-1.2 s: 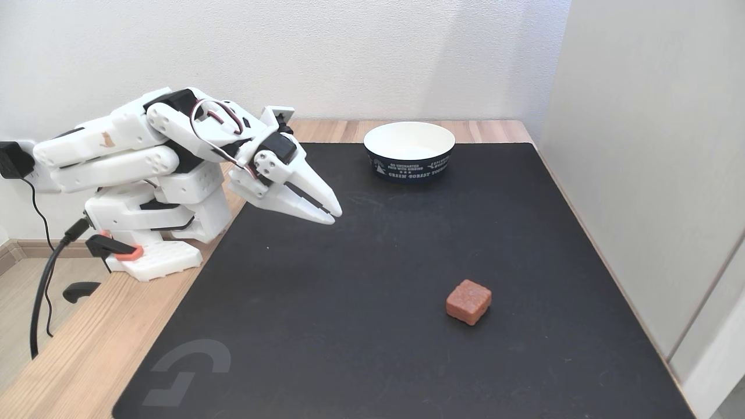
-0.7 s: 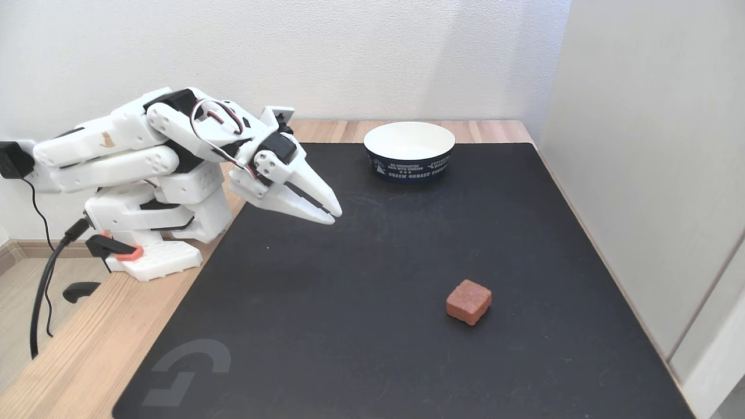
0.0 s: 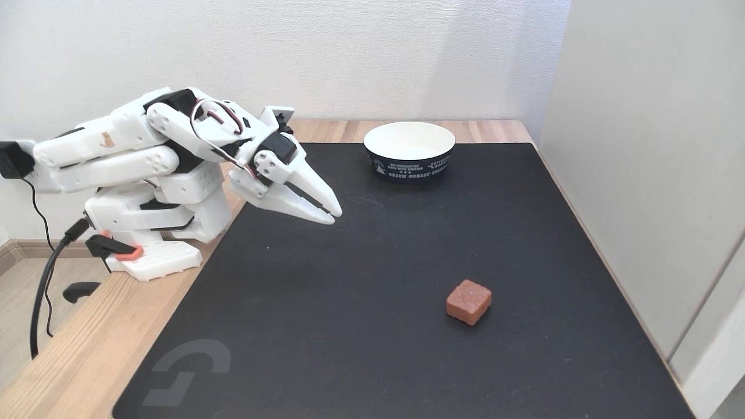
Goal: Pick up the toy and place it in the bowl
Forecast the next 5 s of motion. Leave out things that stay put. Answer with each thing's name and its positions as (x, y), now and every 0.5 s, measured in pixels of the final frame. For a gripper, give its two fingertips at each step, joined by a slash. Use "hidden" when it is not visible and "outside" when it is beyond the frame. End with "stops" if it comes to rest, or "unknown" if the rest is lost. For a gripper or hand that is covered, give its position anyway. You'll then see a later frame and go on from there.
small brown toy block: (469, 301) (469, 301) (469, 301) (469, 301) (469, 301) (469, 301) (466, 300) (460, 296) (454, 293) (489, 169) (435, 86)
gripper: (335, 221)/(336, 221) (335, 221)/(336, 221) (337, 222)/(362, 190) (327, 190)/(354, 159) (355, 190)/(394, 181) (405, 266)/(454, 285) (444, 305)/(494, 328) (447, 305)/(490, 326) (443, 300)/(449, 303) (512, 124)/(519, 120) (421, 76)/(426, 72)

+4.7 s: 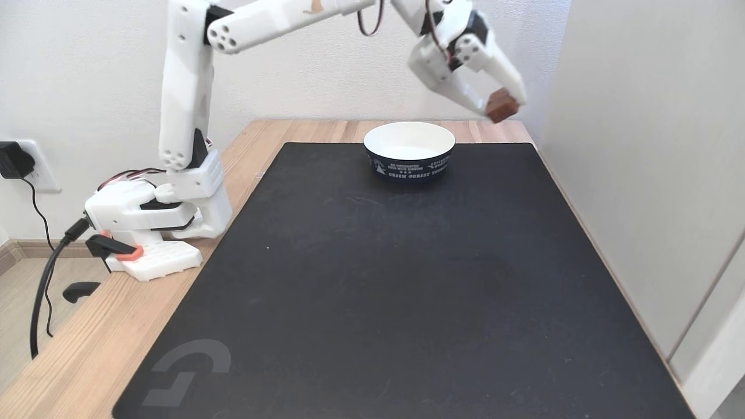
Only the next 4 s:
small brown toy block: (502, 106) (390, 72) (393, 113) (410, 146) (425, 159) stops
gripper: (495, 115)/(501, 112) (390, 82)/(393, 78) (389, 126)/(392, 123) (393, 140)/(399, 135) (397, 132)/(409, 120) (380, 168)/(381, 167) (339, 215)/(339, 214) stops

